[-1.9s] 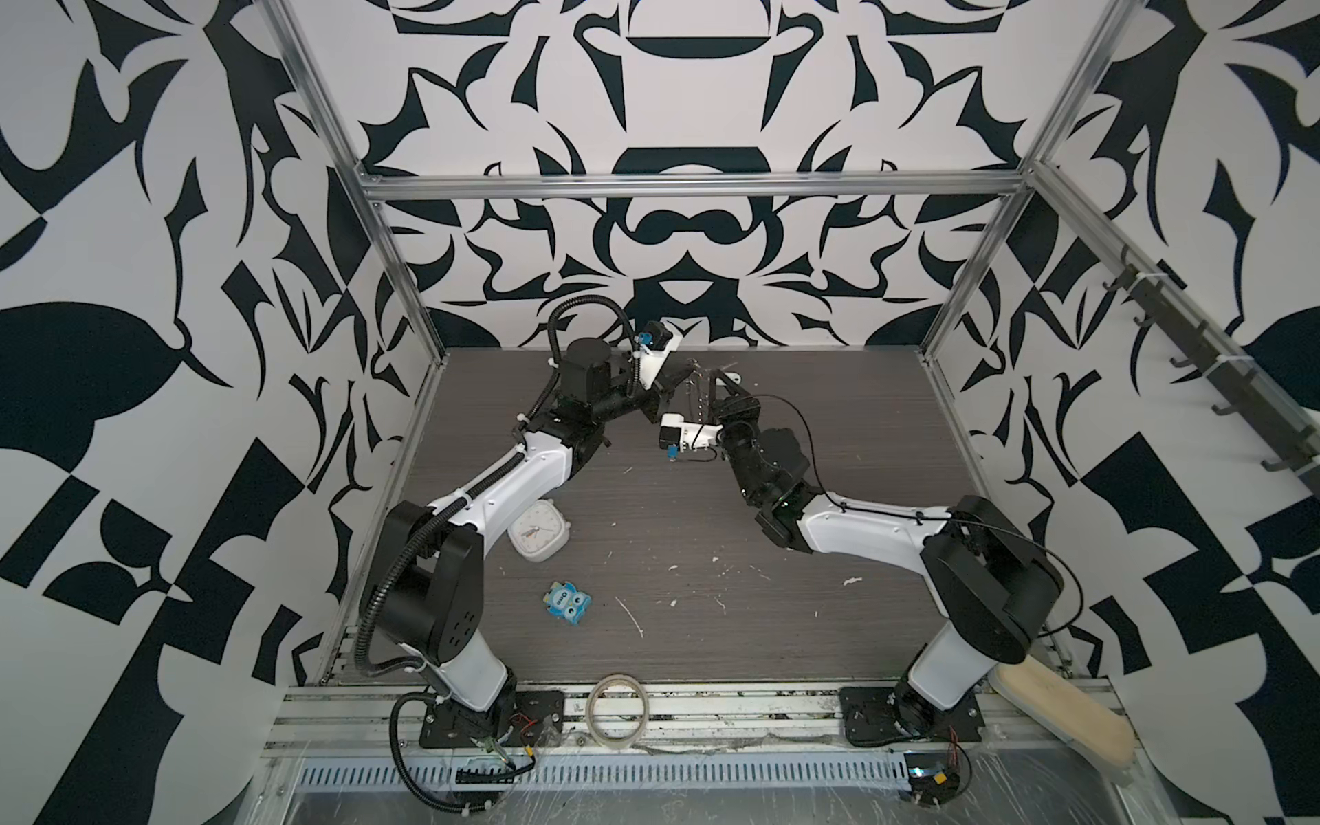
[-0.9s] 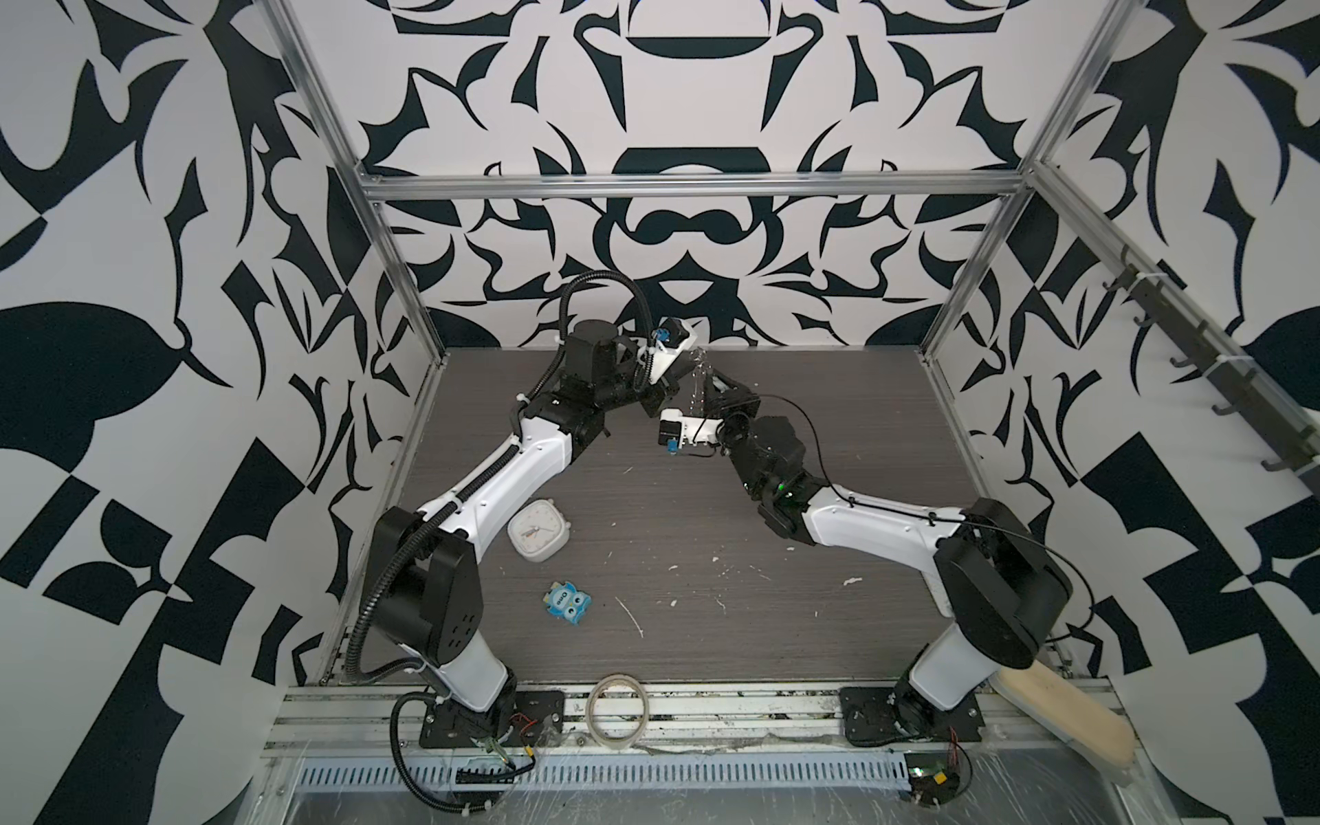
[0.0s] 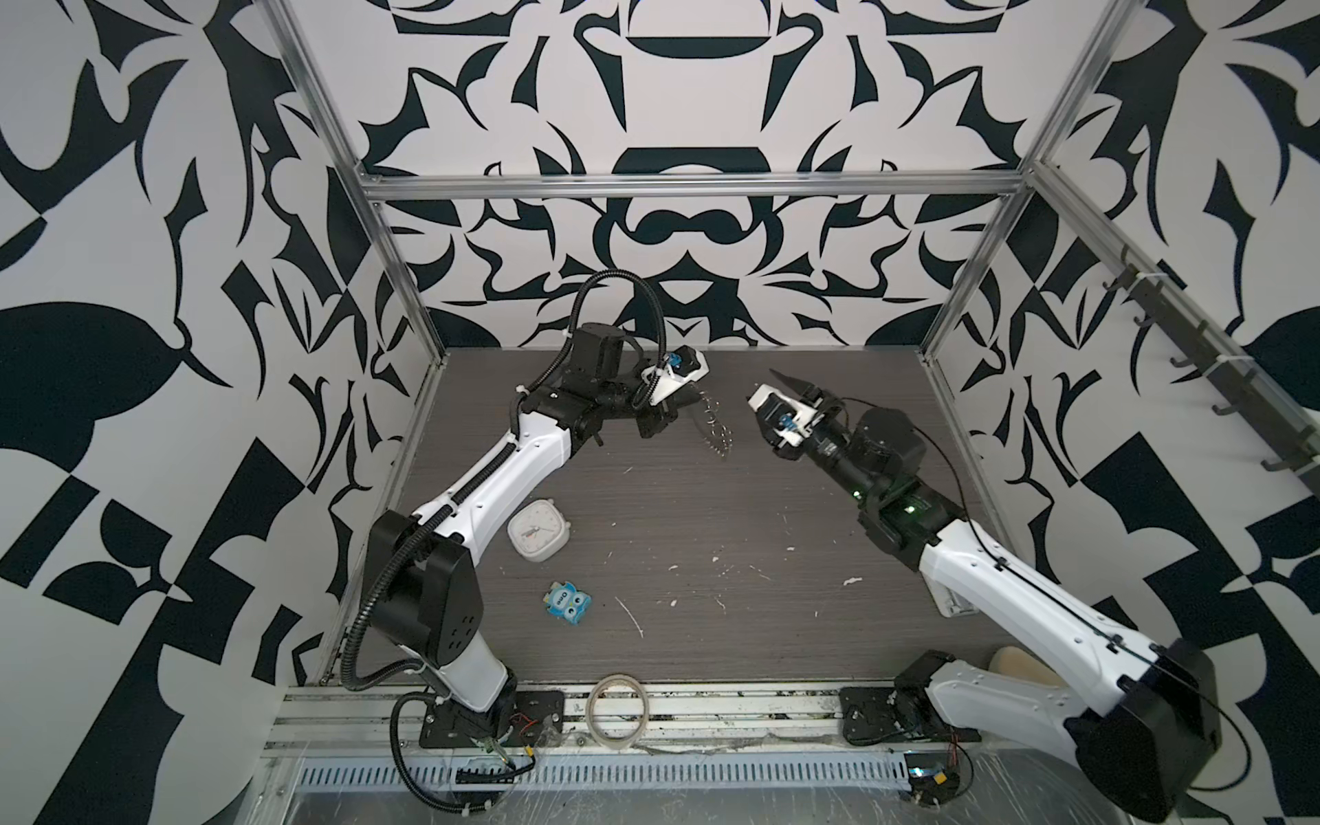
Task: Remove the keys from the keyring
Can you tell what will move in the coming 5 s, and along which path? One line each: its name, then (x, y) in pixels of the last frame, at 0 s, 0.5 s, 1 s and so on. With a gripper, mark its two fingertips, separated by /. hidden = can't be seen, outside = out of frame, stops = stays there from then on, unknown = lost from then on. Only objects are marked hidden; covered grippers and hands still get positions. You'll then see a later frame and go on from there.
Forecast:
large metal keyring with small rings: (712, 423) (691, 443) (684, 460) (682, 481) (674, 494) (672, 488) (674, 497) (682, 486) stops
key with pale green cap: (709, 421) (693, 435) (687, 454) (683, 470) (685, 479) (687, 482) (691, 481) (694, 470) stops
robot's left gripper: (696, 396)/(696, 396) (680, 418)/(680, 418) (676, 436)/(676, 436) (674, 447)/(674, 447) (678, 458)/(678, 458) (679, 459)/(679, 459) (680, 452)/(677, 474) (678, 434)/(680, 456) (682, 437)/(683, 448) stops
robot's right gripper: (751, 395)/(771, 370) (751, 409)/(763, 389) (725, 438)/(731, 419) (708, 470)/(711, 458) (691, 461)/(693, 448) (683, 464)/(684, 460) (690, 461)/(690, 461) (693, 451)/(693, 451) stops

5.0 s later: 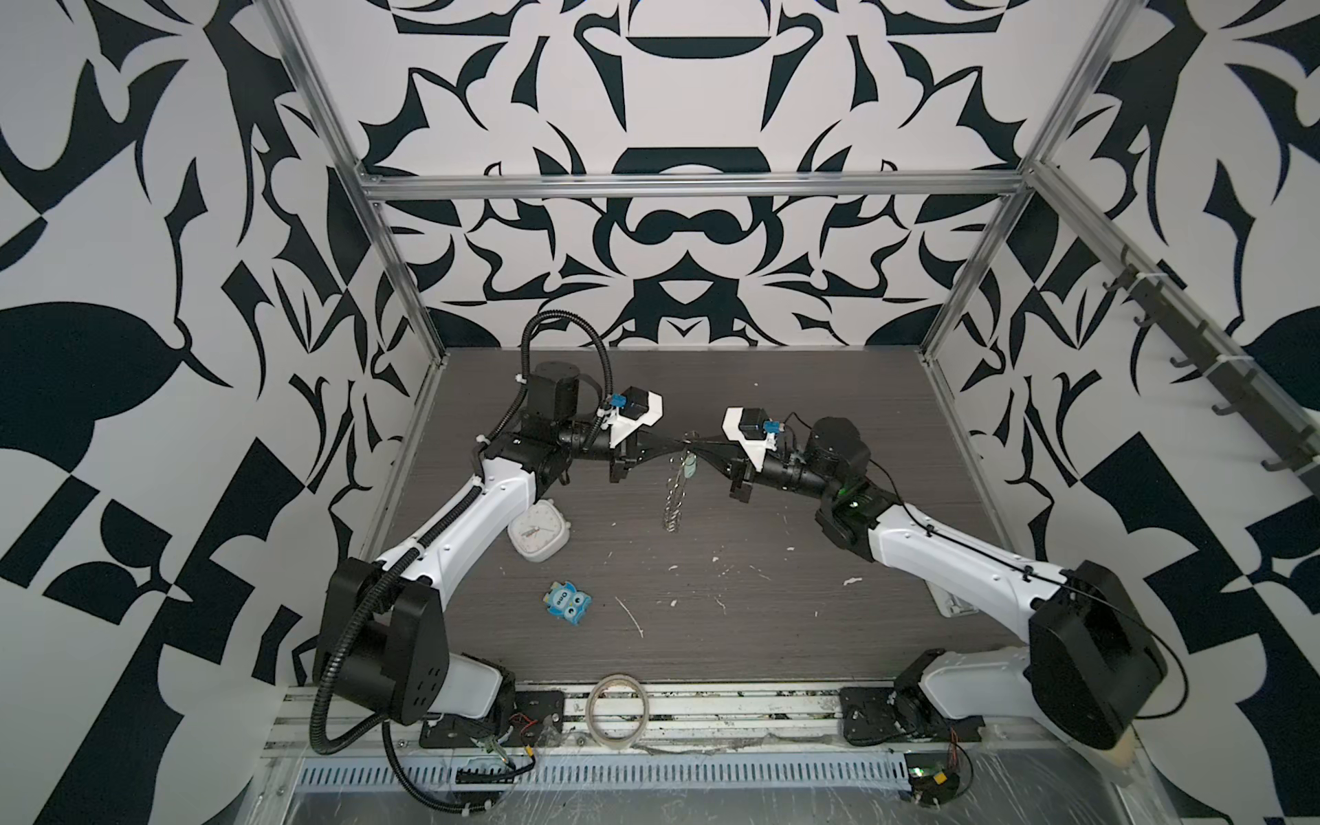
robot's right gripper: (686, 445)/(686, 445) (707, 450)/(715, 428) (708, 453)/(712, 441) (687, 471)/(690, 459) (681, 485)/(684, 469) (685, 479)/(686, 475) (704, 472)/(704, 471) stops

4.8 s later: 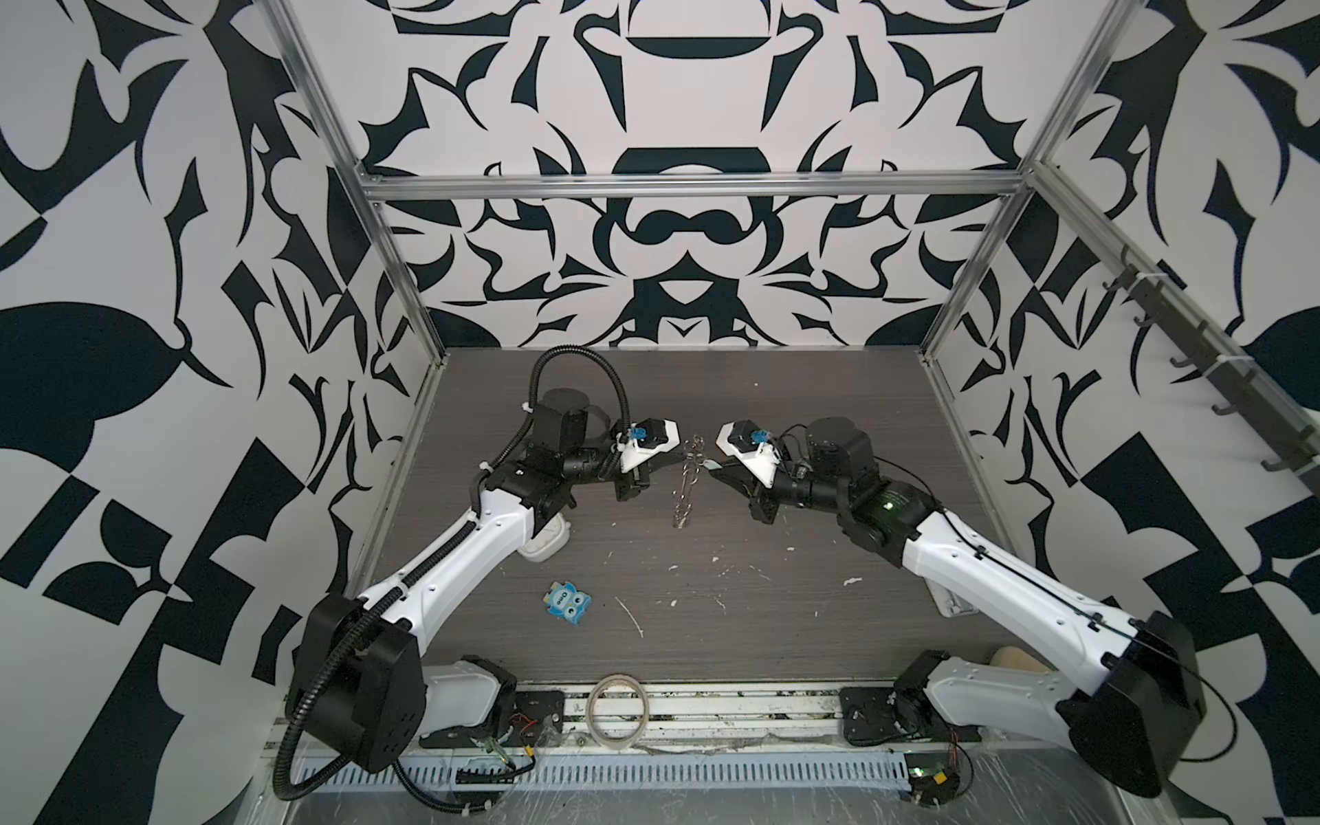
large metal keyring with small rings: (687, 481) (683, 478) (679, 476) (680, 478) (687, 473) (689, 468) (689, 466) (687, 468) (696, 466) (703, 457) (710, 451)
key with pale green cap: (709, 464) (705, 462) (701, 460) (699, 461) (703, 459) (705, 458) (706, 457) (712, 451) (719, 445) (722, 439) (728, 434)
robot's left gripper: (682, 453)/(682, 453) (679, 448)/(679, 448) (676, 445)/(676, 445) (675, 446)/(675, 446) (679, 439)/(679, 439) (686, 441)/(686, 441) (689, 445)/(689, 445) (697, 442)/(697, 442) (706, 438)/(706, 438) (715, 432)/(715, 432) (721, 423)/(721, 423)
robot's right gripper: (713, 470)/(713, 469) (702, 470)/(703, 469) (702, 470)/(702, 469) (694, 474)/(695, 474) (704, 468)/(705, 467) (704, 470)/(704, 469) (706, 467)/(706, 466) (718, 457)/(718, 456) (725, 452)/(725, 451) stops

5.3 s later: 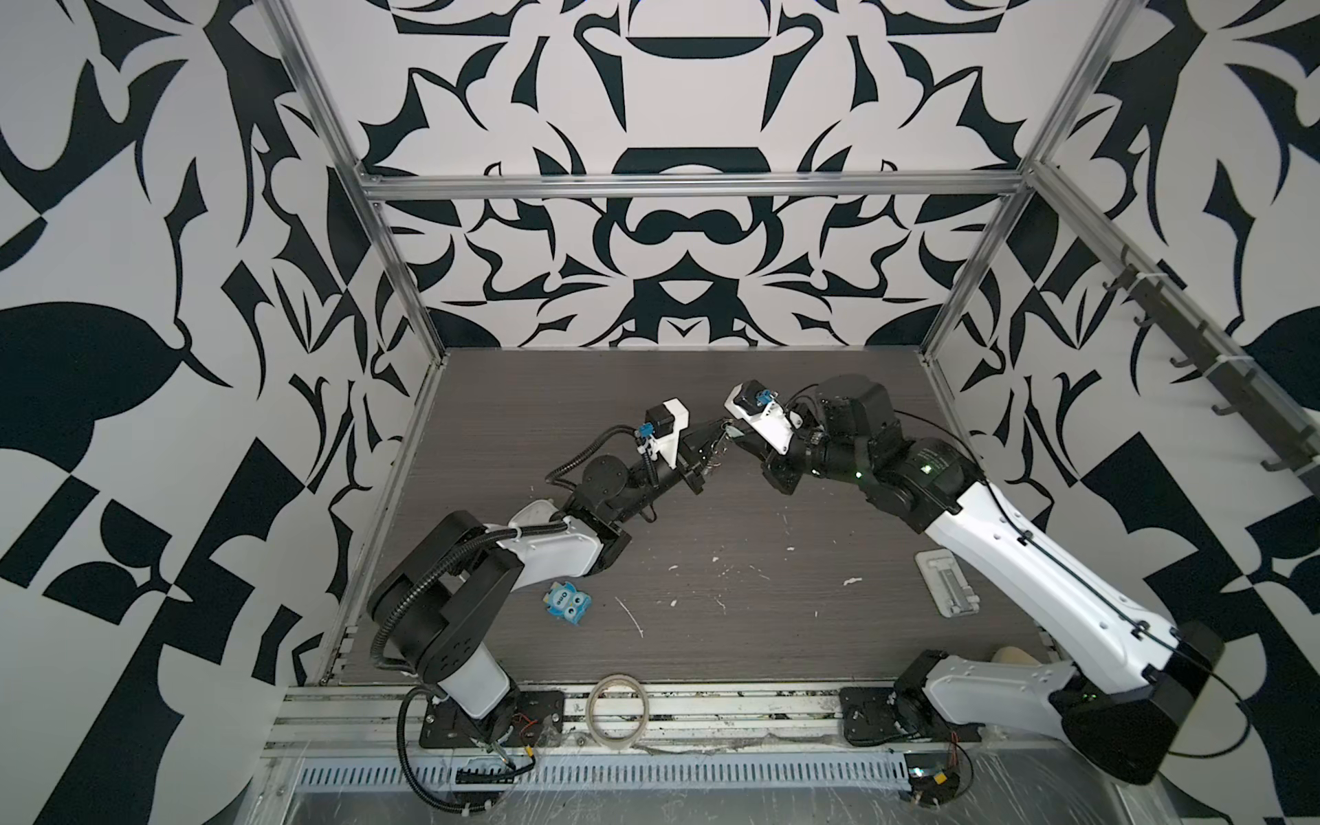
large metal keyring with small rings: (714, 448) (719, 453) (741, 444) (716, 438) (714, 443) (715, 455) (709, 457) (704, 448) (705, 448) (717, 454) (728, 454)
robot's right gripper: (734, 440)/(735, 438) (731, 454)/(743, 430) (758, 444)/(770, 420) (771, 410)/(783, 390) (736, 431)/(742, 410) (726, 431)/(729, 414) (715, 447)/(715, 430) (714, 443)/(714, 442) (724, 435)/(724, 434) stops

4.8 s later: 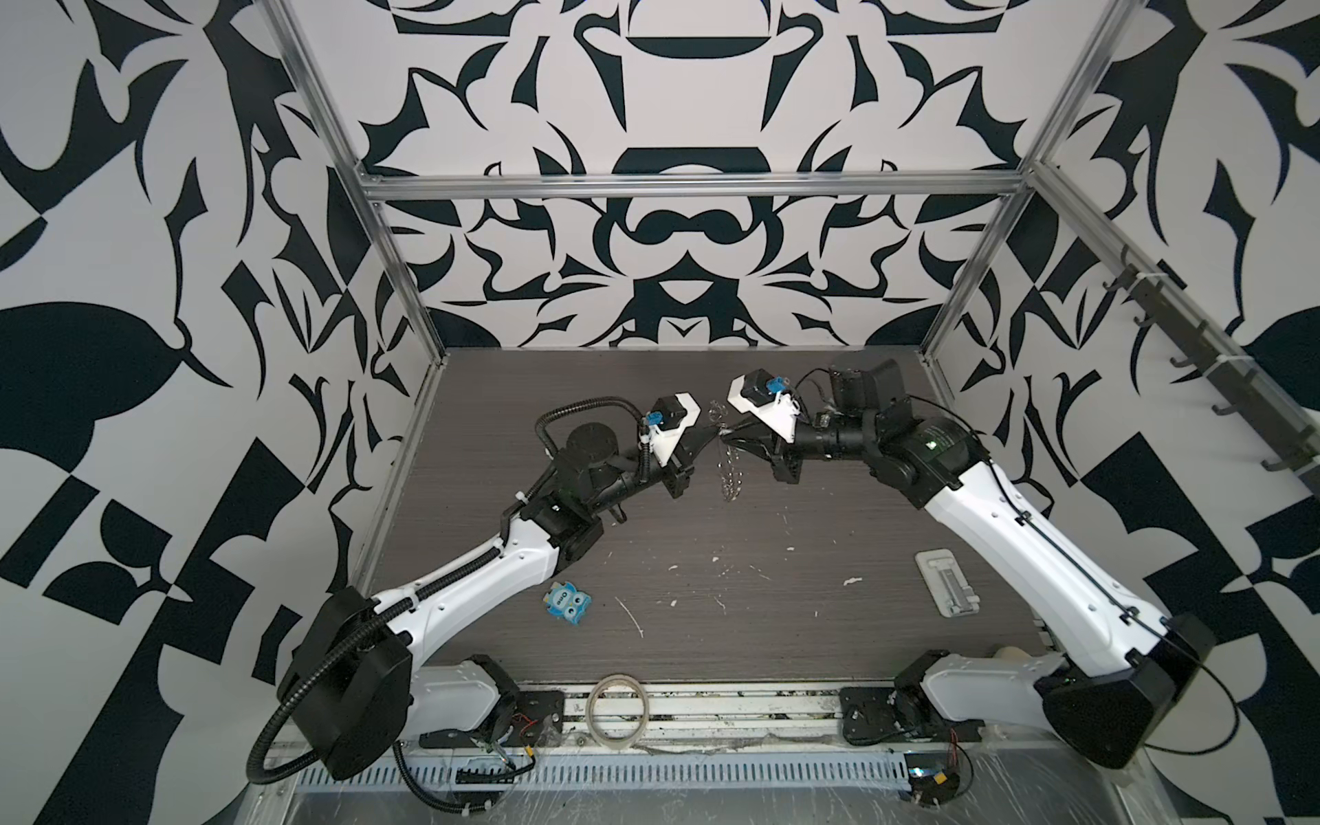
robot's left gripper: (717, 425)/(717, 425) (723, 418)/(723, 418) (727, 406)/(727, 406) (728, 400)/(728, 400) (731, 401)/(731, 401) (731, 410)/(731, 410) (733, 422)/(733, 422) (731, 421)/(731, 421) (731, 423)/(731, 423) (730, 427)/(730, 427) (690, 399)/(710, 426)
robot's right gripper: (722, 438)/(722, 436) (723, 438)/(725, 434) (723, 441)/(728, 427) (725, 450)/(732, 429) (764, 421)/(770, 402) (745, 416)/(747, 397) (736, 423)/(736, 407) (743, 429)/(743, 414) (741, 430)/(741, 419) stops

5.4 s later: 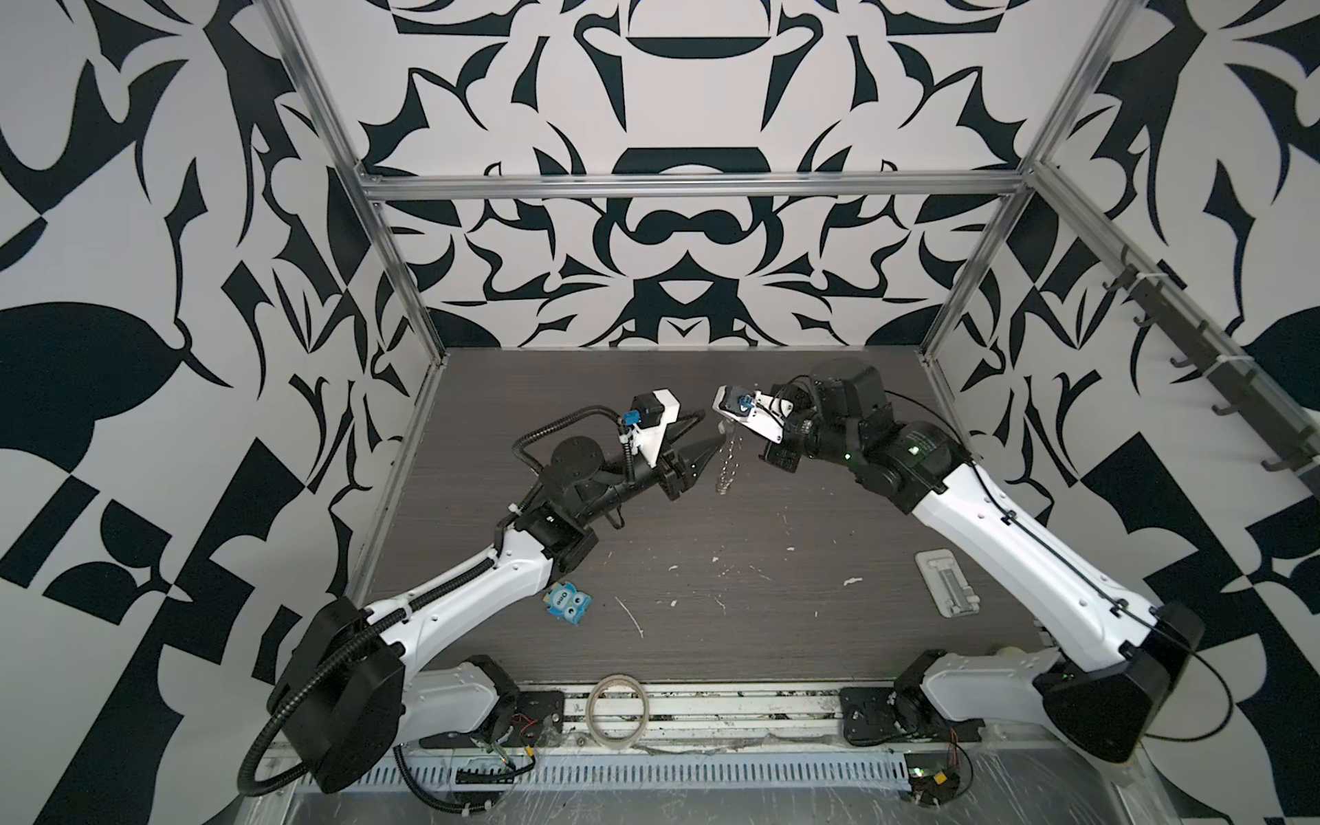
large metal keyring with small rings: (730, 452) (728, 450) (726, 448) (724, 449) (725, 453) (724, 453) (716, 449) (707, 445) (706, 447) (704, 439) (701, 427)
robot's left gripper: (703, 412)/(723, 434) (719, 421)/(730, 433) (722, 412)/(734, 426) (721, 413)/(728, 421) (724, 415)/(728, 420) (723, 415)/(723, 415) (720, 416)/(720, 416) (712, 408)/(712, 408) (702, 406)/(702, 406) (699, 401)/(699, 401) (694, 395)/(694, 395)
robot's right gripper: (736, 416)/(736, 416) (742, 407)/(742, 407) (738, 409)/(738, 409) (735, 411)/(735, 411) (732, 415)/(732, 415) (733, 415)/(733, 415) (735, 422)/(735, 422) (731, 416)/(731, 416) (722, 416)/(722, 416) (714, 426)/(718, 419) (711, 434)/(720, 422)

